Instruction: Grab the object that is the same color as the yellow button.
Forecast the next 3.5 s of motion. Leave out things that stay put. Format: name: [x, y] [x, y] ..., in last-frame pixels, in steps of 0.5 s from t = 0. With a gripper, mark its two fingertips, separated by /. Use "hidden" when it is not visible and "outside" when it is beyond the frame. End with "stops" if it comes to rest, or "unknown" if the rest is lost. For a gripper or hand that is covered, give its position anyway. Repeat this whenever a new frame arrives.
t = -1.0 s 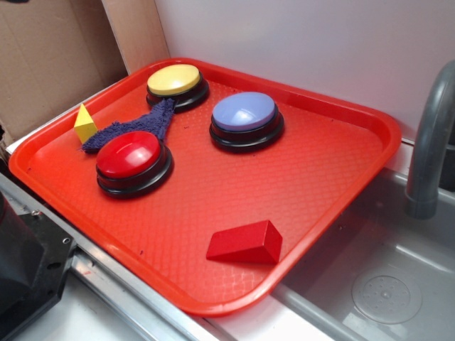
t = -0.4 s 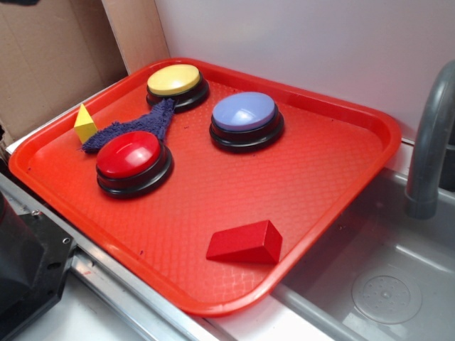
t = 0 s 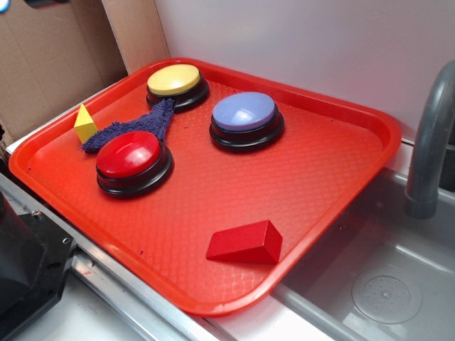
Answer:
yellow wedge block: [85, 126] [85, 126] [85, 126] [85, 126] [85, 126] [79, 128] [67, 94] [76, 30]
robot's right gripper: [5, 13]/[57, 5] [28, 61]/[84, 46] [43, 93]/[94, 77] [51, 124]/[99, 111] [59, 138]/[103, 123] [70, 137]/[95, 128] [62, 97]/[88, 92] [81, 30]/[108, 26]

